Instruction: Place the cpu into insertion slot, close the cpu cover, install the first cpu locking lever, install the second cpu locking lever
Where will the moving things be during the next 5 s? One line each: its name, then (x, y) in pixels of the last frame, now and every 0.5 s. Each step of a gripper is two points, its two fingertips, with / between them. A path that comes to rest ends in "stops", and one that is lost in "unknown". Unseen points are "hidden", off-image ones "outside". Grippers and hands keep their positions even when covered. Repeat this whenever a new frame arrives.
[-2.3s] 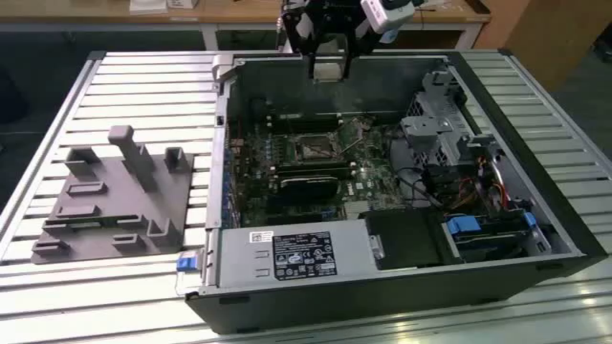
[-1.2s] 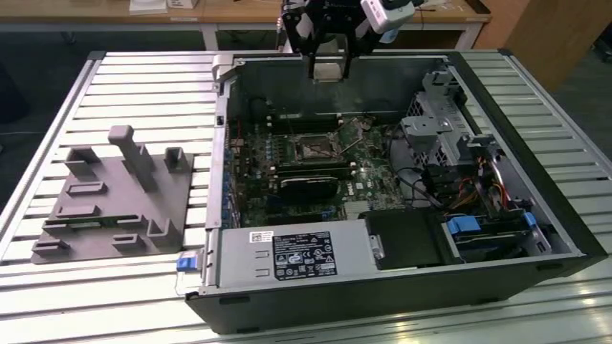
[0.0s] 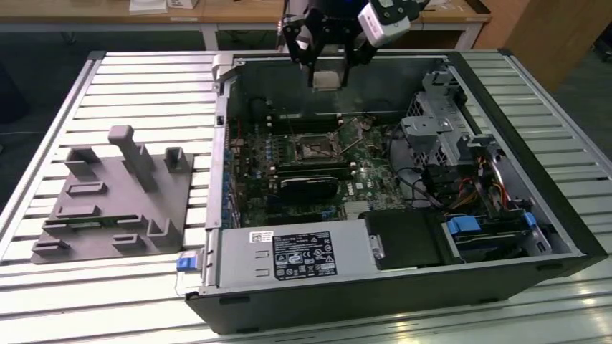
silver cpu chip: (326, 81) (326, 86) (325, 90) (325, 95) (325, 98) (325, 101) (325, 104) (325, 107) (324, 110) (324, 113) (324, 117)
gripper: (340, 90)/(313, 90) (339, 95)/(312, 95) (339, 99)/(312, 100) (338, 103)/(312, 104) (338, 107)/(312, 107) (338, 109)/(312, 110) (338, 113)/(312, 113) (337, 115)/(312, 116) (337, 118)/(312, 118) (337, 120)/(312, 121) (336, 123)/(312, 124)

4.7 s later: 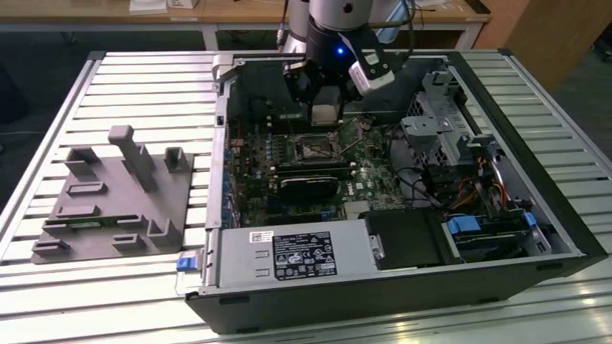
silver cpu chip: (324, 115) (324, 118) (324, 122) (323, 126) (323, 128) (323, 130) stops
gripper: (337, 121)/(312, 122) (336, 125)/(312, 125) (336, 128)/(312, 129) (335, 132)/(311, 133) (335, 135)/(311, 135) (336, 138)/(312, 136) (336, 140)/(313, 137) (337, 141)/(314, 137) stops

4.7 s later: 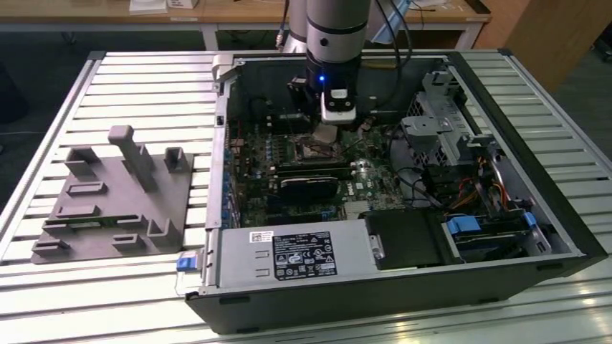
gripper: (338, 144)/(316, 136) (338, 145)/(317, 136) (338, 147)/(318, 136) (338, 148)/(320, 136) (338, 149)/(321, 136) (338, 151)/(322, 137) (337, 152)/(323, 137) (337, 153)/(324, 137) stops

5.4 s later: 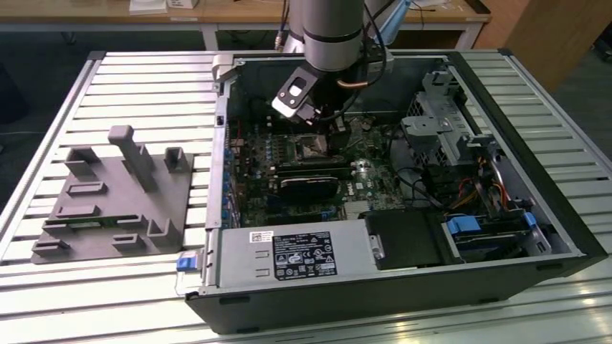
gripper: (333, 158)/(327, 141) (333, 158)/(326, 141) (332, 157)/(325, 140) (330, 157)/(324, 139) (328, 156)/(323, 139) (326, 157)/(322, 140) (324, 156)/(320, 139) stops

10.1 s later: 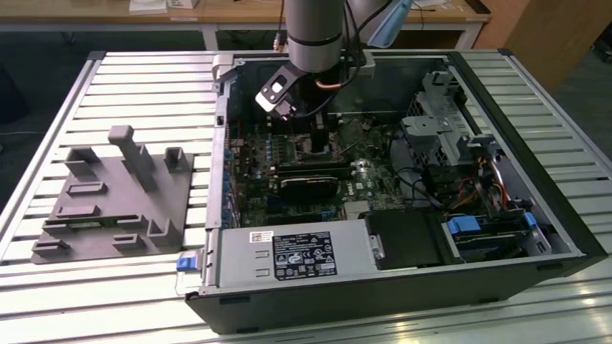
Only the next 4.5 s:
gripper: (319, 156)/(315, 136) (319, 154)/(315, 135) (319, 154)/(315, 135) (319, 154)/(316, 135) (318, 151)/(316, 140) (318, 147)/(317, 143) (317, 145)/(317, 145) (317, 145)/(317, 145) (317, 142)/(317, 142) (318, 137)/(318, 136)

